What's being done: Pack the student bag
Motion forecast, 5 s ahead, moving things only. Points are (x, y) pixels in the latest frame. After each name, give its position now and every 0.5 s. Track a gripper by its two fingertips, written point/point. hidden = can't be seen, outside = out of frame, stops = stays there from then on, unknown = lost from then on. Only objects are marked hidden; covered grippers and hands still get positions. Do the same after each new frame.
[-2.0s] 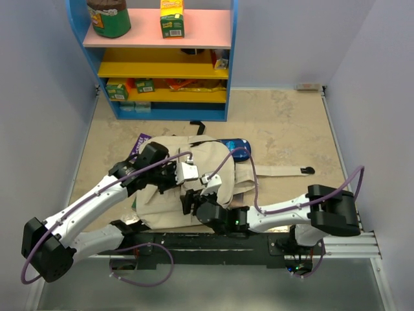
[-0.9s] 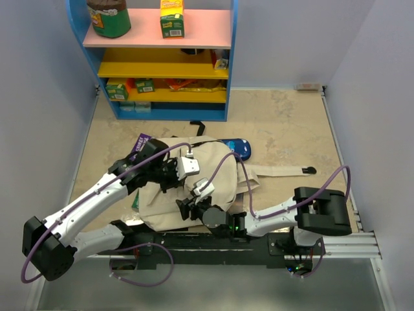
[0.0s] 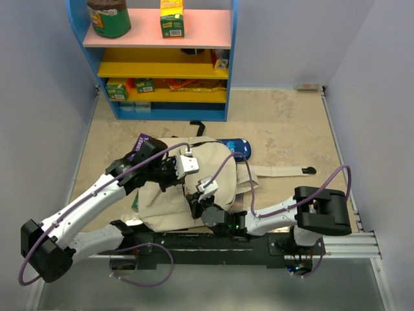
beige canvas backpack: (186, 183) (187, 185) (186, 187) (185, 186) (185, 186) (185, 186) (179, 184) (164, 180) (160, 180) stops
robot's left gripper: (182, 181)/(182, 181) (179, 164)/(179, 164) (172, 150)/(172, 150) (166, 125)/(178, 136) (125, 156)/(142, 169) (136, 167)/(143, 172) (142, 140)/(142, 140) (156, 129)/(156, 129) (157, 131)/(167, 142) (169, 158)/(177, 170) (173, 165)/(173, 165)
robot's right gripper: (186, 196)/(186, 196) (188, 200)/(188, 200) (191, 210)/(191, 210) (197, 175)/(209, 174) (208, 138)/(228, 135) (212, 149)/(222, 147) (221, 145)/(221, 145) (200, 189)/(208, 186) (199, 163)/(210, 160) (200, 169)/(210, 165) (211, 172)/(213, 171)

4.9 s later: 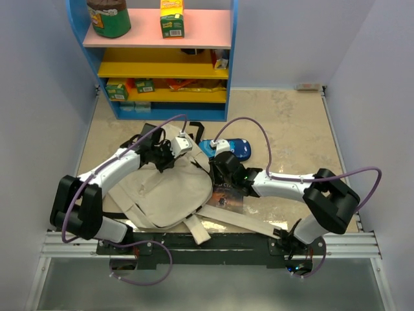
robot's left gripper: (173, 165)/(173, 166) (169, 170)/(169, 171) (168, 173)/(169, 174) (169, 173)/(169, 174) (169, 173)/(169, 173) (172, 168)/(172, 168) (170, 158)/(171, 158) (176, 160)/(176, 160) (177, 150)/(183, 163) (197, 158)/(200, 170) (203, 160)/(204, 168)
robot's right gripper: (211, 173)/(213, 172) (212, 170)/(216, 169) (201, 171)/(211, 163) (188, 174)/(194, 166) (190, 177)/(194, 172) (197, 165)/(197, 165) (208, 167)/(208, 167) (209, 168)/(209, 168) (203, 161)/(203, 160) (211, 169)/(215, 167) (215, 177)/(220, 175)

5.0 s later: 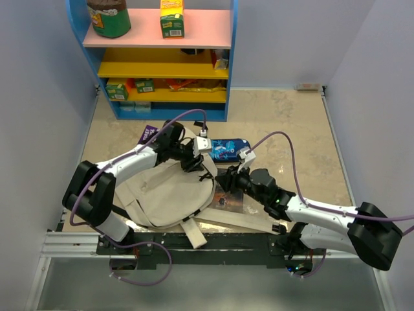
robot's left gripper: (203, 160)/(204, 169) (208, 169)/(208, 170) (206, 173)/(205, 184) (205, 169)/(206, 178) (200, 171)/(201, 181) (197, 169)/(200, 178) (199, 172)/(202, 182) (200, 172)/(202, 183) (204, 169)/(206, 180) (205, 168)/(208, 179) (203, 172)/(206, 182)
robot's right gripper: (215, 177)/(220, 174) (212, 176)/(219, 172) (216, 173)/(224, 169) (214, 173)/(222, 169) (209, 175)/(216, 172) (209, 186)/(215, 183) (212, 188)/(217, 185) (217, 189)/(221, 187) stops

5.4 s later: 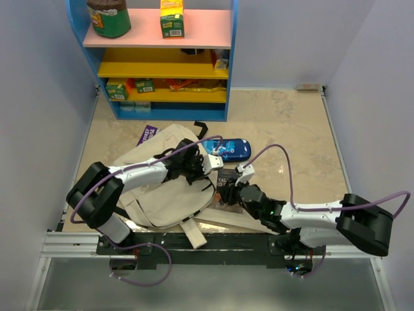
robot's left gripper: (204, 177)/(204, 178) (204, 178)/(204, 178) (203, 179)/(203, 179) (202, 178)/(202, 178) (202, 178)/(202, 178) (199, 168)/(199, 168) (197, 164)/(197, 164) (187, 147)/(194, 160) (169, 147)/(178, 159) (168, 153)/(176, 165) (165, 157)/(172, 167)
robot's right gripper: (217, 188)/(222, 186) (210, 192)/(216, 190) (207, 192)/(216, 189) (210, 190)/(217, 188) (208, 191)/(211, 190) (210, 192)/(210, 192) (212, 192)/(212, 192) (205, 181)/(214, 175) (193, 168)/(198, 160) (194, 179)/(197, 171) (198, 179)/(201, 171)

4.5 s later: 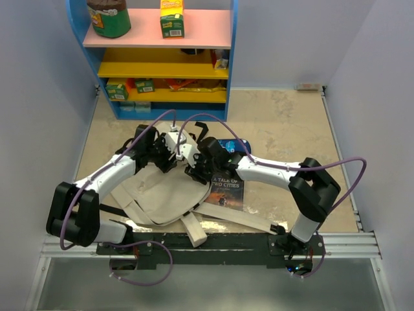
robot's left gripper: (168, 153)/(176, 165) (164, 156)/(172, 166) (168, 161)/(172, 167) (168, 161)/(172, 166) (170, 164)/(170, 164) (170, 162)/(170, 162) (185, 133)/(190, 149) (204, 152)/(196, 171) (210, 159)/(204, 170) (208, 163)/(207, 165) (208, 158)/(208, 158)
robot's right gripper: (194, 179)/(197, 170) (198, 179)/(200, 171) (197, 172)/(199, 163) (198, 179)/(200, 170) (201, 170)/(201, 170) (203, 172)/(203, 172) (206, 165)/(206, 165) (206, 165)/(206, 165) (204, 165)/(204, 165) (204, 165)/(204, 165) (211, 171)/(211, 171)

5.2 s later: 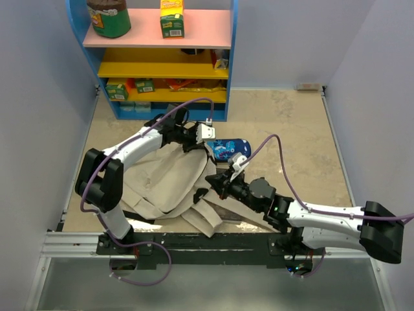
robot's left gripper: (204, 147)/(204, 147) (201, 142)/(201, 142) (202, 151)/(202, 151) (201, 153)/(201, 153) (200, 153)/(200, 153) (201, 152)/(201, 152) (201, 153)/(201, 153) (201, 152)/(201, 152) (201, 146)/(201, 146) (200, 139)/(200, 139) (197, 135)/(198, 136)
robot's right gripper: (206, 177)/(206, 177) (207, 175)/(211, 172) (212, 160)/(225, 151) (198, 176)/(212, 157) (205, 168)/(207, 165) (202, 171)/(211, 161) (202, 173)/(210, 163) (207, 168)/(208, 168) (198, 184)/(198, 184) (189, 208)/(189, 207) (175, 217)/(175, 217)

